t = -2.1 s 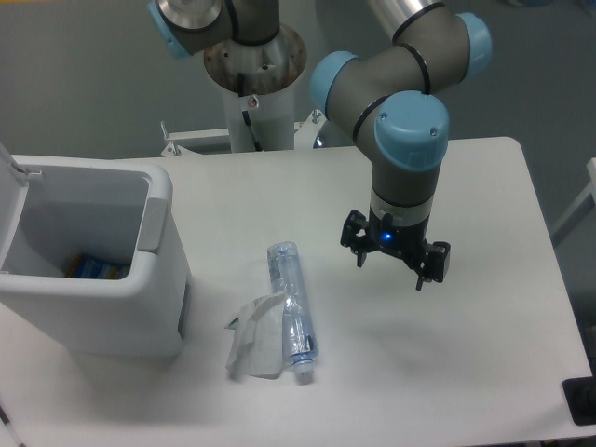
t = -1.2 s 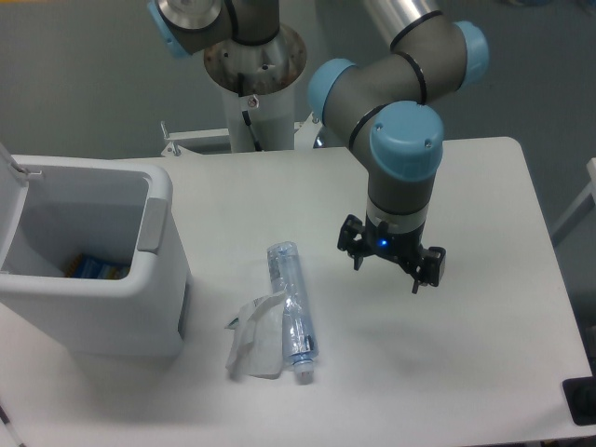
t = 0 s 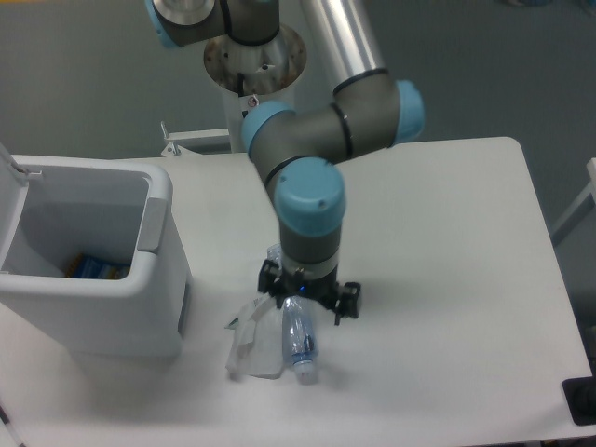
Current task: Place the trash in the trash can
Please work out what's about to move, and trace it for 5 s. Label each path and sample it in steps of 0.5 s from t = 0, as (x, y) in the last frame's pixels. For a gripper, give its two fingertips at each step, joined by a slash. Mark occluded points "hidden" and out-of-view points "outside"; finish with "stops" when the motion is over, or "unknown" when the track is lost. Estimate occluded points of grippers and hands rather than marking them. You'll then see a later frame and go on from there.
white plastic wrapper: (257, 338) (257, 338) (257, 338) (257, 338) (260, 339) (264, 341) (284, 339) (305, 335) (311, 322) (270, 290) (166, 244)
gripper: (339, 316)/(285, 300) (305, 346)/(253, 334) (260, 349)/(212, 333) (254, 354)/(222, 343) (238, 348)/(238, 348) (240, 348)/(240, 348) (261, 343)/(261, 343) (282, 343)/(282, 343) (295, 330)/(295, 330) (258, 288)/(258, 288) (135, 231)/(135, 231)

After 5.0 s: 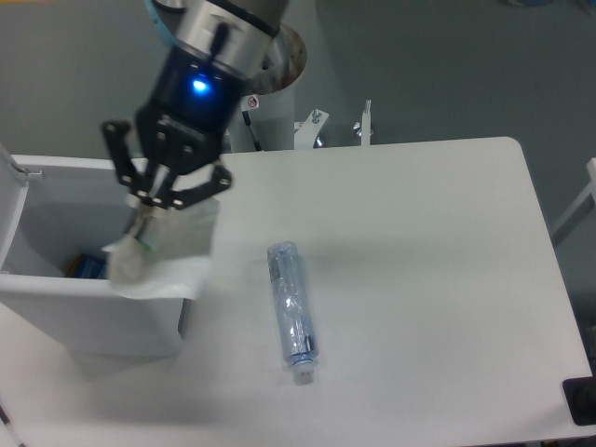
white plastic wrapper: (166, 244) (140, 251) (125, 263) (113, 270) (111, 262) stops
gripper: (135, 231)/(135, 231) (81, 214)/(81, 214) (79, 227)/(47, 208) (92, 237)/(36, 203) (186, 257)/(120, 227) (302, 322)/(232, 308) (345, 345)/(284, 341) (338, 352)/(282, 352) (340, 359)/(285, 361) (333, 363)/(280, 367) (331, 367)/(281, 372)

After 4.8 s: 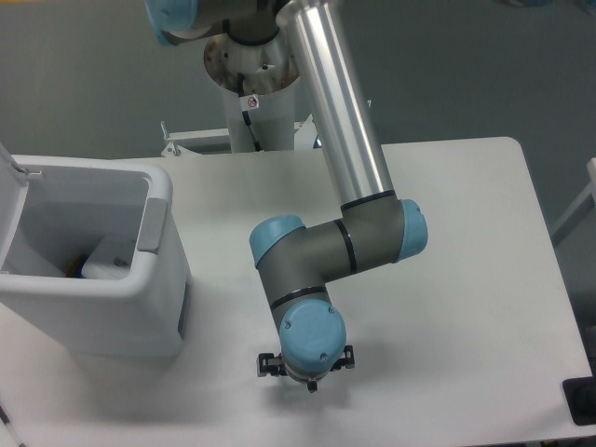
clear plastic bottle: hidden hidden hidden hidden hidden (296, 312) (284, 297) (273, 281) (241, 253) (175, 233) (101, 234)
gripper: (331, 364)/(280, 369) (326, 367)/(288, 372) (315, 370)/(299, 373) (306, 371)/(301, 372) (308, 373)/(302, 374) (312, 381)/(306, 382) (322, 374)/(316, 375) (301, 341)/(294, 341) (267, 288)/(259, 286) (200, 259)/(191, 255) (83, 270)/(75, 266)

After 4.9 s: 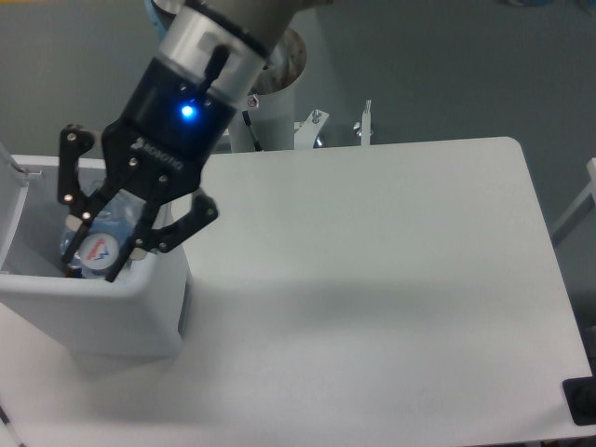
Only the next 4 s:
clear plastic bottle: (104, 233) (89, 238) (81, 242) (109, 242) (133, 240) stops
gripper: (93, 266)/(84, 262) (73, 276)/(64, 271) (72, 276)/(51, 265) (100, 275)/(35, 237) (124, 280)/(48, 233) (280, 293)/(203, 264) (375, 334)/(310, 320) (391, 314)/(331, 298) (409, 287)/(355, 266)

